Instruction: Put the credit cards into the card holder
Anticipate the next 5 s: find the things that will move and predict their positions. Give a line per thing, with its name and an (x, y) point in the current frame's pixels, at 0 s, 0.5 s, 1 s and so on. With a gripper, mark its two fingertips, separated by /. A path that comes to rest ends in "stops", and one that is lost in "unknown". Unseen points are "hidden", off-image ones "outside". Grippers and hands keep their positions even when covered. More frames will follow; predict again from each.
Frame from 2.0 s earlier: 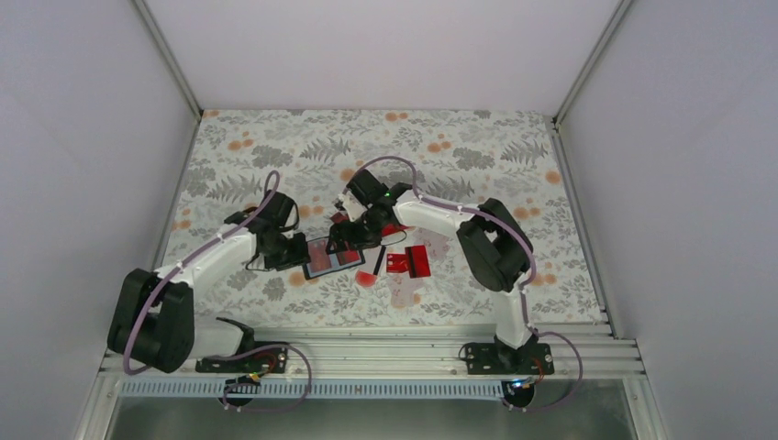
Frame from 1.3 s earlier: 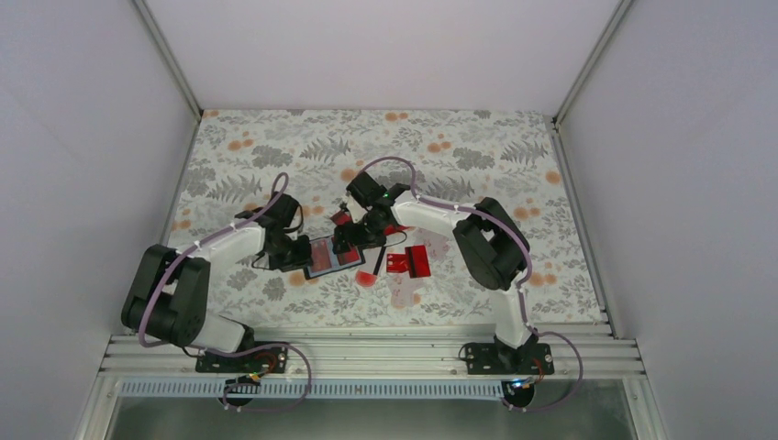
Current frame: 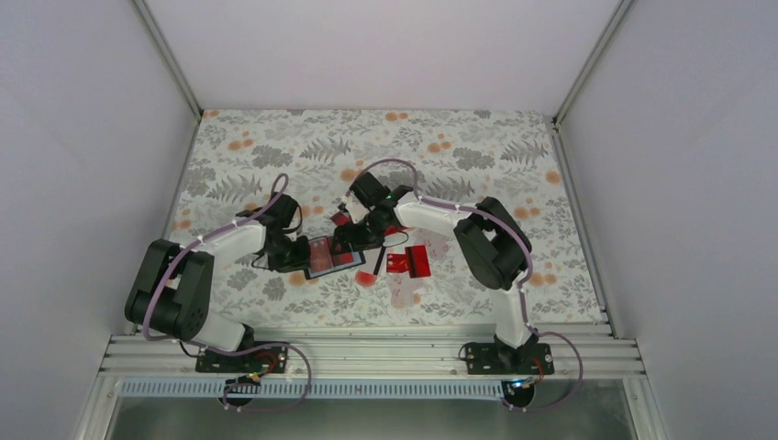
robot's left gripper: (303, 267)/(309, 266) (303, 267)/(309, 266) (302, 266)/(308, 264) (293, 259)/(300, 256) (312, 232)/(326, 230) (321, 233)/(336, 232) (308, 232)/(342, 229) (308, 231)/(342, 229) (308, 232)/(342, 229) (309, 230)/(343, 227) (311, 226)/(345, 224)
robot's right gripper: (332, 253)/(353, 250) (324, 252)/(342, 250) (314, 254)/(329, 252) (313, 251)/(329, 247) (386, 242)/(419, 236) (406, 261)/(441, 255) (405, 266)/(437, 261) (408, 268)/(433, 263) (412, 267)/(432, 264) (408, 264)/(428, 261) (404, 258)/(430, 254)

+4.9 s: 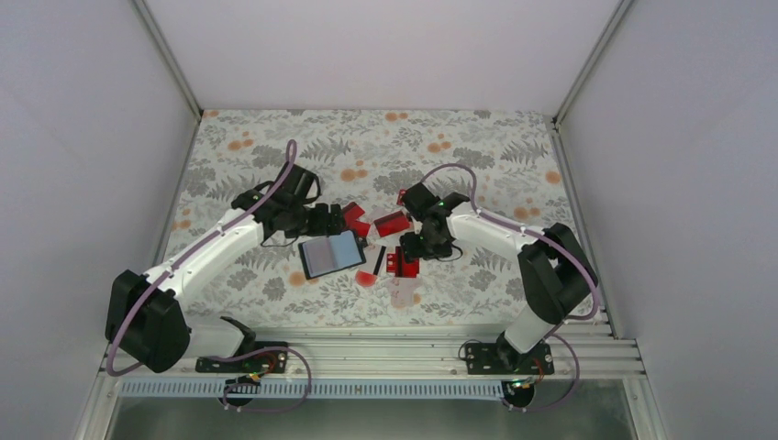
robot's left gripper: (311, 226)/(345, 224) (312, 224)/(347, 222) (312, 224)/(346, 225) (311, 226)/(345, 229) (311, 227)/(345, 229) (313, 226)/(346, 229) (347, 202)/(374, 218) (405, 197)/(416, 223) (418, 205)/(421, 231) (419, 204)/(420, 228) (417, 211)/(418, 227)
robot's right gripper: (405, 259)/(430, 255) (397, 250)/(429, 248) (422, 234)/(453, 240) (426, 236)/(449, 242) (428, 238)/(449, 242) (406, 237)/(430, 236) (429, 221)/(463, 225) (455, 224)/(488, 235) (452, 238)/(485, 250) (448, 241)/(481, 254) (447, 240)/(479, 252)

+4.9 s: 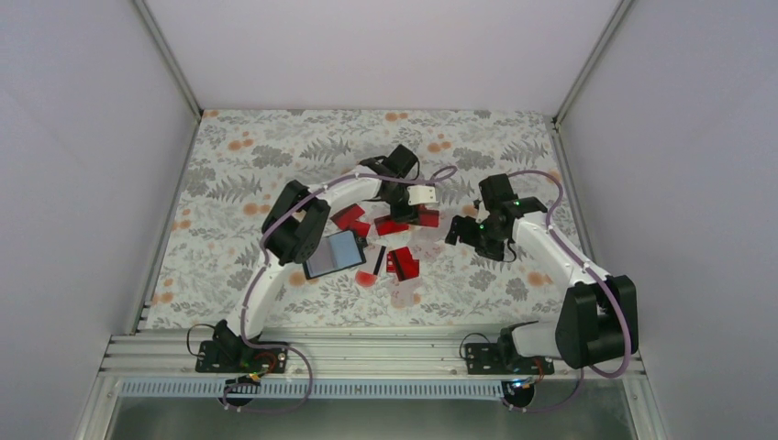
red credit card with black stripe: (423, 218) (422, 231) (422, 238) stops
robot's left gripper: (418, 209)/(419, 225) (412, 223)/(417, 238) (408, 240)/(419, 250) (408, 246)/(418, 252) (419, 246)/(431, 248) (419, 254)/(433, 254) (422, 260)/(434, 258) (423, 261)/(434, 258) (421, 257)/(432, 254) (412, 257)/(427, 253) (415, 261)/(430, 257)
robot's right gripper: (447, 240)/(479, 252) (446, 237)/(477, 249) (436, 234)/(462, 251) (431, 245)/(453, 257) (427, 240)/(449, 250) (425, 237)/(441, 247) (423, 239)/(437, 248) (423, 240)/(438, 249) (425, 244)/(440, 253) (426, 247)/(441, 256) (429, 253)/(441, 260)

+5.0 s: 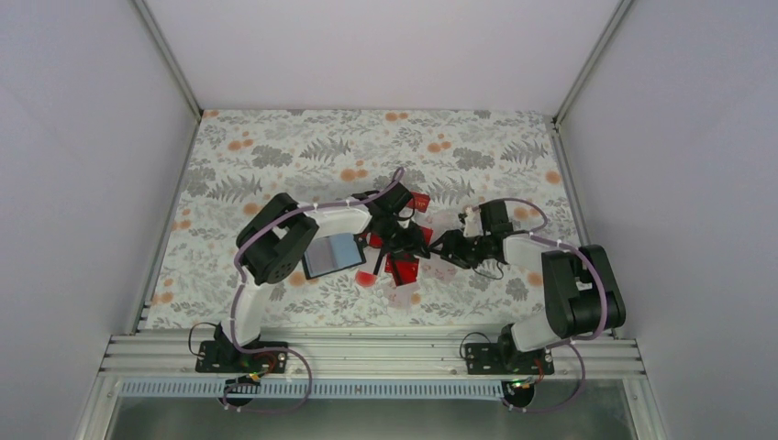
robot's left gripper: (415, 261)/(430, 257) (419, 262)/(433, 256) (420, 260)/(433, 254) (419, 251)/(432, 248) (408, 261)/(421, 259) (393, 268)/(407, 267) (384, 251)/(397, 251) (381, 244)/(395, 244) (370, 223)/(386, 227) (348, 224)/(365, 229) (345, 223)/(361, 228)
robot's right gripper: (429, 253)/(440, 260) (428, 251)/(438, 259) (428, 249)/(439, 256) (428, 244)/(439, 252) (416, 257)/(427, 265) (400, 266)/(412, 274) (387, 288)/(400, 295) (389, 289)/(403, 295) (390, 272)/(420, 276) (389, 283)/(424, 281) (387, 286)/(417, 283)

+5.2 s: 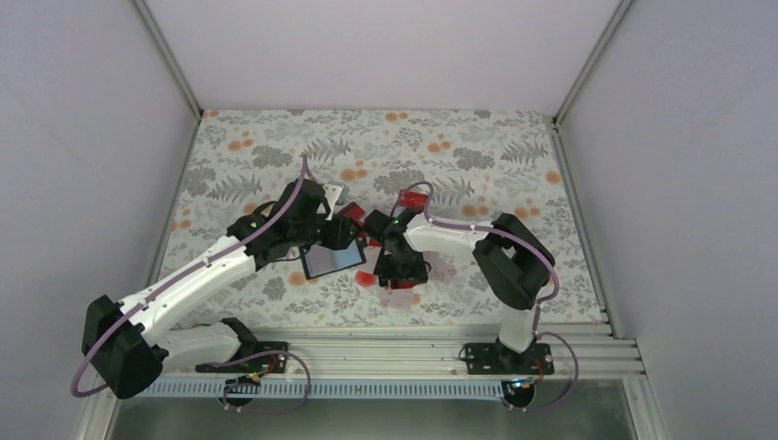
red credit card with black stripe: (402, 272) (402, 270) (396, 256) (382, 220) (376, 192) (372, 179) (367, 177) (372, 164) (376, 153) stops
robot's left gripper: (343, 224)/(360, 229) (343, 225)/(360, 230) (333, 208)/(357, 213) (324, 184)/(357, 190) (353, 169)/(363, 171) (362, 168)/(366, 169) (376, 169)/(377, 169) (378, 152)/(379, 152) (384, 143)/(384, 143) (385, 143)/(386, 143) (367, 149)/(383, 150)
robot's right gripper: (388, 286)/(414, 284) (391, 286)/(412, 284) (389, 272)/(411, 270) (374, 240)/(394, 234) (370, 210)/(389, 199) (368, 203)/(387, 190) (352, 207)/(378, 183) (398, 172)/(418, 163) (396, 175)/(398, 171) (380, 167)/(381, 166) (382, 167)/(383, 167)

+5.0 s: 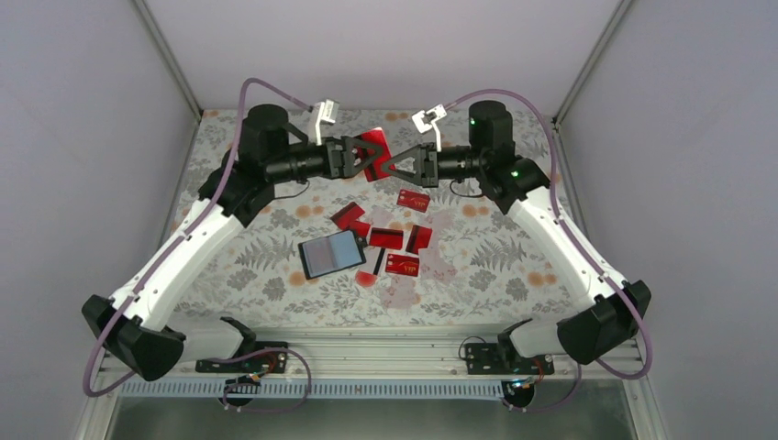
red credit card with black stripe: (374, 154) (388, 168) (393, 186) (392, 183) (395, 157) (400, 133) (402, 127) stops
robot's left gripper: (365, 149)/(381, 150) (348, 166)/(372, 178) (363, 184)/(374, 197) (370, 164)/(377, 177) (373, 165)/(377, 177) (378, 145)/(380, 158) (389, 144)/(390, 154) stops
robot's right gripper: (383, 166)/(383, 166) (396, 178)/(396, 178) (402, 196)/(402, 196) (401, 193)/(401, 193) (404, 170)/(404, 169) (408, 145)/(408, 144) stops

